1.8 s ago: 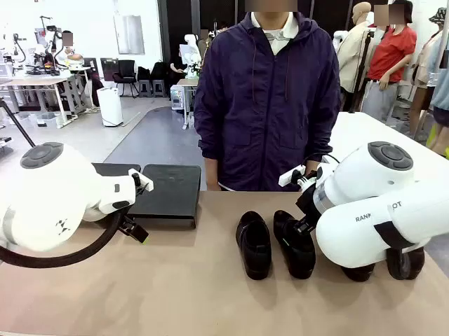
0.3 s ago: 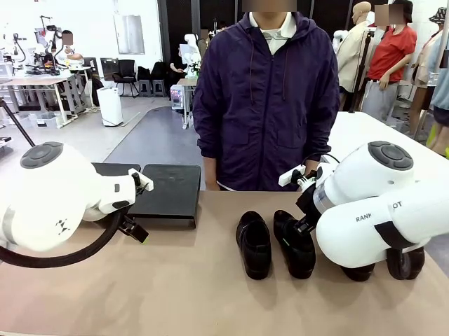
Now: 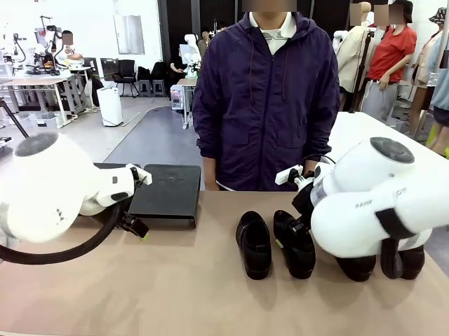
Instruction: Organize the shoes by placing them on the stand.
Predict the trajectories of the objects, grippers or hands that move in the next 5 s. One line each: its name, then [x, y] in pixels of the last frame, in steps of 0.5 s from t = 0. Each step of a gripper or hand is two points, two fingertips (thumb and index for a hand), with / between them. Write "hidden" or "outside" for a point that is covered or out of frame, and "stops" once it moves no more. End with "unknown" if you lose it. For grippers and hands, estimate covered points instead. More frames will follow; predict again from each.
black leather shoe: [347, 245] [347, 245] [347, 245] [347, 245] [347, 245] [347, 245] [341, 222] [330, 183] [304, 156] [272, 140] [271, 138]
hand on the left: [218, 198]/[213, 207] [219, 198]/[214, 207] [221, 198]/[215, 207] [223, 197]/[218, 205] [226, 195]/[221, 204] [229, 193]/[223, 203] [226, 194]/[220, 203] [219, 196]/[214, 205] [211, 197]/[206, 206] [204, 198]/[199, 207] [206, 194]/[199, 203]
hand on the right: [297, 197]/[300, 206] [297, 197]/[301, 206] [299, 196]/[302, 205] [298, 191]/[302, 201] [319, 185]/[323, 199] [347, 220]/[360, 241] [352, 218]/[367, 246] [343, 173]/[352, 205] [316, 143]/[321, 176] [281, 127]/[285, 158] [280, 125]/[284, 155]
robot's left gripper: [144, 236]/[121, 223] [108, 197]/[81, 194] outside outside stops
robot's right gripper: [303, 228]/[280, 243] [354, 190]/[331, 195] outside outside outside outside outside outside outside outside/[439, 182] [366, 192]/[332, 197]

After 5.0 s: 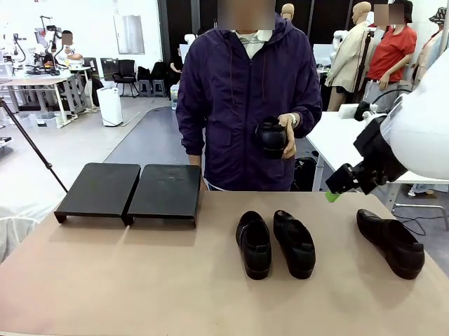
black leather shoe: [271, 138] [276, 140] [280, 140] [283, 140] [283, 141] [283, 141] [282, 140] [281, 139] [297, 149] [329, 201] [346, 241]
small brown shoe brush: hidden [232, 150] [251, 133] [266, 120] [259, 128] [230, 154] hidden hidden hidden hidden hidden
hand on the left: [206, 194]/[199, 203] [229, 155]/[237, 148] [249, 136]/[262, 129] [265, 121]/[281, 114] [259, 127]/[273, 124] [230, 159]/[231, 170] [212, 194]/[208, 203] [211, 196]/[206, 205] [211, 196]/[206, 206] [216, 195]/[211, 205] [220, 194]/[215, 203]
hand on the right: [280, 125]/[284, 155] [286, 127]/[290, 158] [290, 127]/[293, 158] [293, 127]/[296, 158] [294, 128]/[297, 159] [294, 128]/[297, 159] [292, 126]/[295, 157] [291, 124]/[295, 156] [308, 135]/[314, 168] [348, 197]/[355, 227] [366, 242]/[375, 269]
robot's right gripper: [366, 192]/[332, 197] [375, 199]/[340, 203] [375, 202]/[339, 203] outside/[422, 216] [433, 222]/[393, 215] [381, 216]/[347, 216] [400, 217]/[364, 216] [434, 223]/[395, 219] [418, 216]/[379, 213] [429, 222]/[391, 222] outside

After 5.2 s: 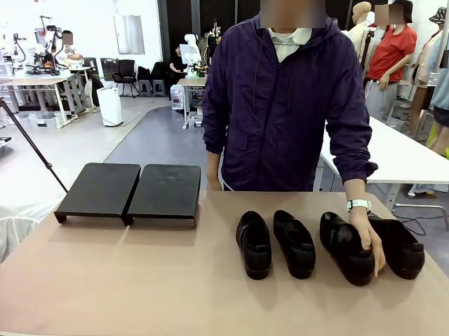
hand on the left: [221, 194]/[215, 203] [218, 195]/[213, 204] [214, 196]/[208, 205] [212, 196]/[206, 205] [210, 196]/[204, 205] [208, 196]/[203, 205] [210, 196]/[204, 206] [216, 197]/[210, 206] [222, 197]/[216, 207] [225, 197]/[219, 207] [226, 197]/[220, 206]
hand on the right: [366, 249]/[376, 275] [363, 211]/[377, 232] [298, 185]/[305, 194] outside outside [290, 194]/[293, 203] outside outside outside outside outside
robot's right gripper: outside outside [418, 204]/[379, 204] [295, 209]/[260, 207] [292, 214]/[257, 211] [285, 227]/[252, 222] [284, 236]/[251, 230] [287, 245]/[254, 237] [283, 249]/[254, 242] [269, 249]/[256, 246] [261, 249]/[260, 249]

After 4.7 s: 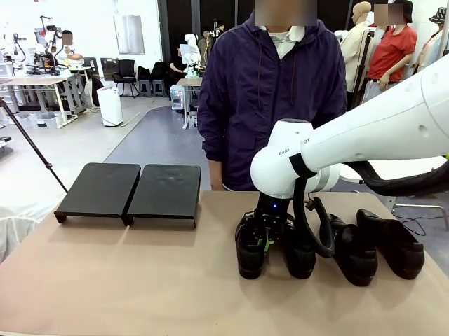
black leather shoe: [251, 244] [246, 241] [235, 243] [220, 255] [211, 264] [184, 269] [171, 275] [168, 281] [168, 287] [172, 288] [172, 288]
black leather shoe: [392, 243] [392, 243] [392, 243] [392, 243] [392, 243] [392, 243] [383, 226] [366, 198] [354, 176] [281, 129] hidden
hand on the right: outside outside [363, 187]/[369, 199] [411, 219]/[425, 235] [416, 238]/[428, 259] [414, 235]/[425, 254] outside outside outside [295, 114]/[297, 141] outside
robot's right gripper: [265, 250]/[259, 248] [260, 247]/[258, 247] [257, 235]/[255, 235] [231, 266]/[229, 266] [233, 272]/[231, 272] [195, 283]/[193, 283] [175, 279]/[173, 279] [174, 293]/[173, 293] [181, 294]/[175, 292] [192, 292]/[167, 287] [212, 271]/[167, 268]

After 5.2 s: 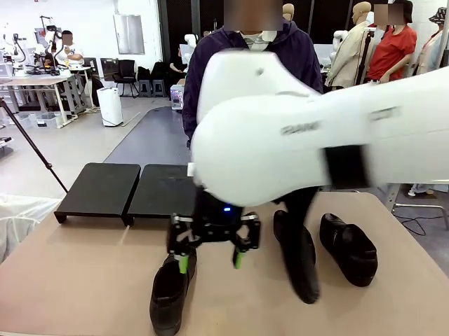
black leather shoe: hidden [270, 132] [271, 132] [282, 136] [296, 141] [299, 142] [297, 141] [296, 141] [293, 140] stops
small brown shoe brush: hidden hidden hidden hidden hidden [267, 127] [273, 122] [278, 118] stops
hand on the left: outside [209, 197]/[204, 206] [210, 197]/[205, 206] [215, 195]/[210, 204] [227, 190]/[221, 198] [265, 130]/[274, 123] [271, 124]/[285, 117] [277, 119]/[295, 112] [278, 117]/[296, 111] stops
hand on the right: outside [279, 116]/[284, 145] [281, 117]/[285, 146] [292, 123]/[297, 151] [306, 126]/[309, 157] [309, 127]/[314, 159] [307, 126]/[312, 158] [306, 125]/[310, 157] [304, 125]/[308, 156] stops
robot's left gripper: outside outside outside outside outside outside outside [166, 203]/[132, 204] [205, 227]/[171, 222] [201, 242]/[166, 240] [210, 284]/[174, 279]
robot's right gripper: [229, 268]/[180, 269] [322, 271]/[285, 279] [445, 226]/[440, 191] outside outside stops

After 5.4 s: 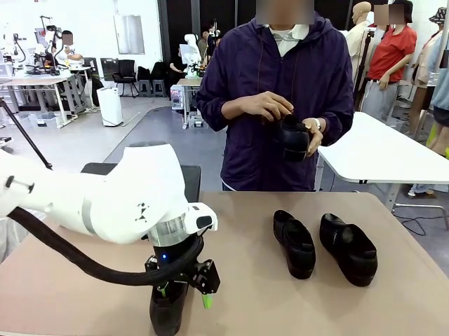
black leather shoe: [172, 288] [172, 288] [165, 274] [156, 257] [140, 238] [97, 211] [54, 184] [37, 175] [34, 176] [56, 174] [81, 173]
robot's left gripper: [208, 303]/[173, 297] [206, 306]/[178, 300] [194, 303]/[183, 301] [184, 293]/[183, 292] [141, 241]/[139, 241] [102, 227]/[100, 227] [86, 212]/[84, 212] [21, 182]/[19, 182] [38, 185]/[37, 185] [59, 186]/[57, 186] [89, 184]/[87, 184]

